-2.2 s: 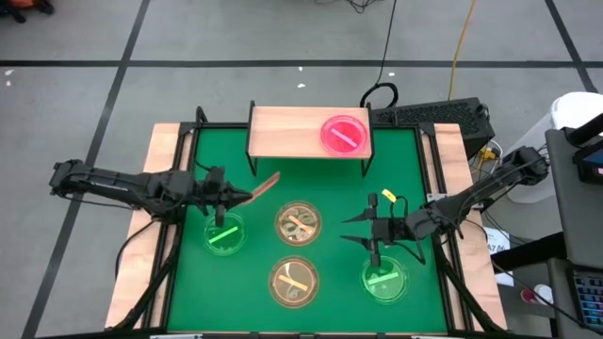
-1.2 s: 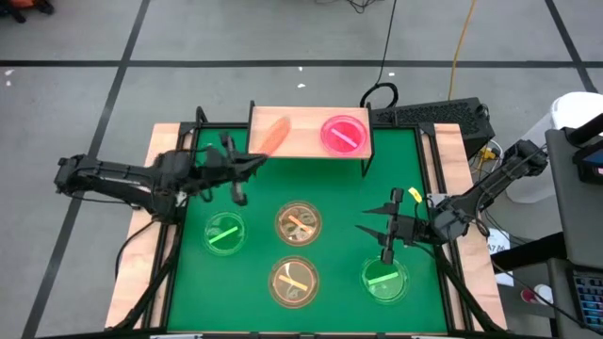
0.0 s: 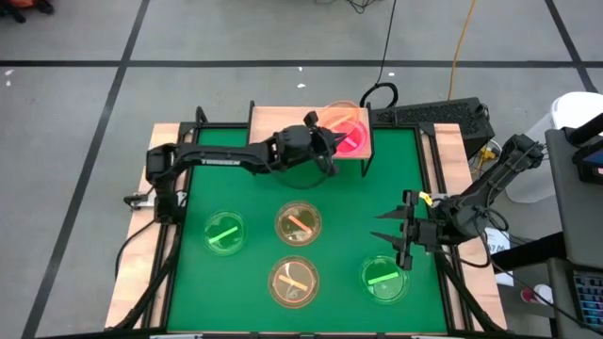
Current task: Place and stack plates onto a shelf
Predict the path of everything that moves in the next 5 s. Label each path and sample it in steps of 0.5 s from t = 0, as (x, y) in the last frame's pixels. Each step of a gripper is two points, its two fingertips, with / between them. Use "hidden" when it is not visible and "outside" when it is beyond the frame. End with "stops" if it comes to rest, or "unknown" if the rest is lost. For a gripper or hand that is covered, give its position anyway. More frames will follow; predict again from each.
translucent orange plate: (338, 120) (345, 126) (345, 127) (345, 128) (344, 130) (341, 135) (338, 139) (337, 140) (338, 140) stops
robot's left gripper: (346, 134)/(346, 135) (350, 138)/(350, 139) (349, 138)/(350, 139) (349, 138)/(350, 140) (349, 138)/(350, 141) (346, 136)/(349, 143) (306, 129)/(309, 135) (303, 141)/(307, 146) (310, 141)/(313, 146) stops
robot's right gripper: (374, 231)/(375, 218) (374, 231)/(375, 217) (374, 231)/(376, 217) (374, 231)/(376, 217) (374, 231)/(376, 217) (374, 231)/(375, 218) (371, 227)/(373, 214) (366, 224)/(368, 211) stops

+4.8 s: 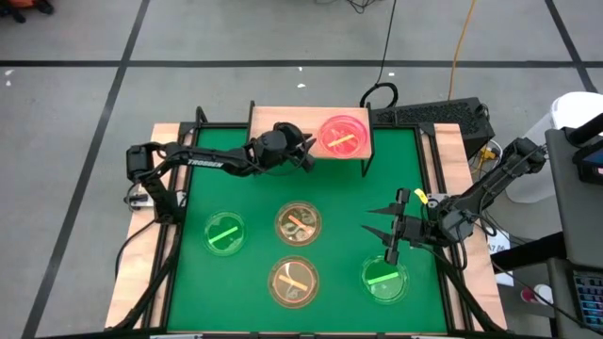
translucent orange plate: (298, 223) (298, 223) (298, 223) (298, 223) (298, 223) (297, 223) (297, 222) (297, 221) (306, 216) (312, 213) (312, 213)
robot's left gripper: (312, 136)/(316, 140) (313, 140)/(317, 144) (316, 142)/(320, 146) (301, 146)/(304, 152) (280, 190)/(281, 197) stops
robot's right gripper: (363, 224)/(366, 211) (363, 223)/(365, 210) (363, 223)/(365, 210) (362, 224)/(364, 212) (343, 240)/(344, 228) (322, 245)/(321, 235) (315, 245)/(314, 235) (312, 238)/(311, 229) (311, 234)/(311, 234) (309, 220)/(309, 220) (326, 235)/(325, 231)

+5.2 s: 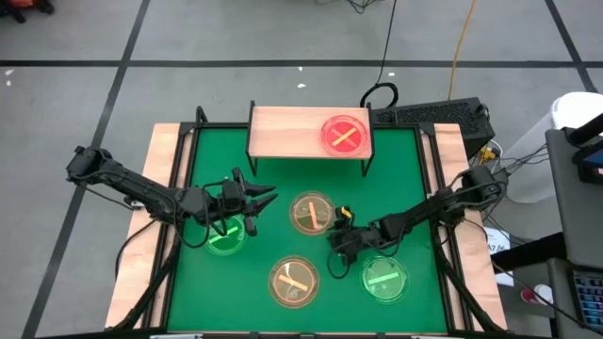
translucent orange plate: (312, 213) (311, 211) (319, 196) (316, 147) (296, 130) (285, 134) stops
robot's left gripper: (276, 188)/(278, 195) (276, 188)/(278, 195) (276, 188)/(278, 195) (276, 185)/(278, 192) (276, 185)/(278, 192) (276, 185)/(278, 192) (276, 185)/(278, 192) (277, 193)/(279, 199) (269, 209)/(271, 215) (264, 244)/(265, 250) (240, 254)/(242, 260)
robot's right gripper: (325, 237)/(325, 230) (324, 227)/(324, 224) (318, 217)/(318, 217) (308, 171)/(308, 171) (289, 150)/(289, 150) (280, 152)/(280, 152) (278, 147)/(279, 145) (277, 170)/(279, 162) (323, 222)/(323, 214) (349, 235)/(350, 226) (352, 235)/(353, 226)

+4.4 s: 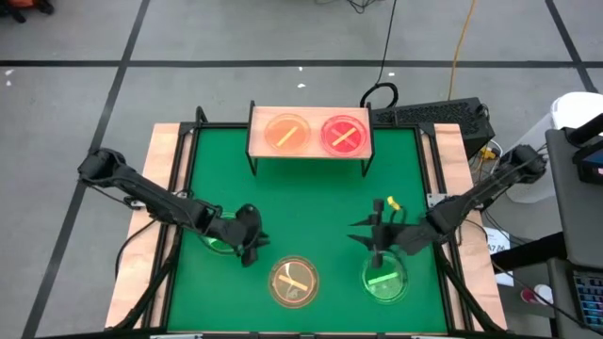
translucent green plate: (224, 234) (224, 234) (224, 234) (227, 231) (243, 225) (264, 184) (283, 141) (289, 135) stops
robot's left gripper: (269, 237)/(270, 243) (247, 256)/(248, 262) (231, 252)/(233, 258) (230, 253)/(231, 255) (239, 249)/(239, 249) (267, 218)/(267, 218) (286, 156)/(286, 156) (287, 146)/(287, 148) stops

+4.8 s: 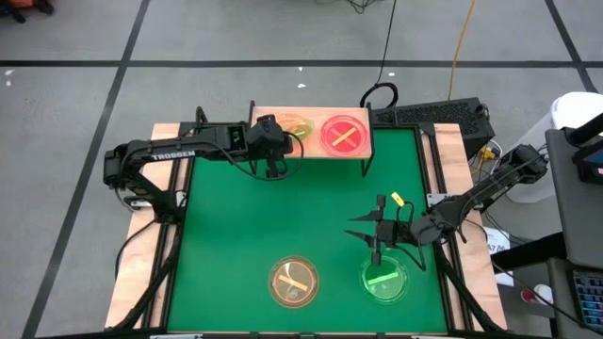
robot's left gripper: (287, 145)/(288, 147) (286, 142)/(287, 144) (284, 140)/(284, 141) (286, 140)/(287, 141) (289, 142)/(289, 144) (289, 142)/(290, 144) (288, 139)/(290, 147) (284, 140)/(285, 140) (293, 175)/(293, 176) (260, 209)/(260, 210) (254, 207)/(253, 208)

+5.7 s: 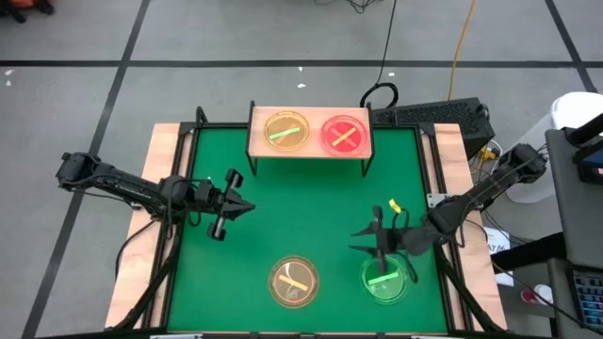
translucent green plate: (384, 280) (384, 280) (384, 279) (384, 278) (384, 278) (362, 270) (340, 245) (320, 195) (299, 145) (289, 131) (287, 137)
robot's right gripper: (349, 245)/(349, 236) (362, 253)/(362, 245) (373, 252)/(374, 245) (375, 256)/(376, 250) (375, 257)/(376, 252) (368, 253)/(368, 253) (343, 202)/(343, 202) (337, 144)/(337, 144) (308, 120)/(308, 120) (307, 115)/(308, 114) (300, 123)/(303, 118)

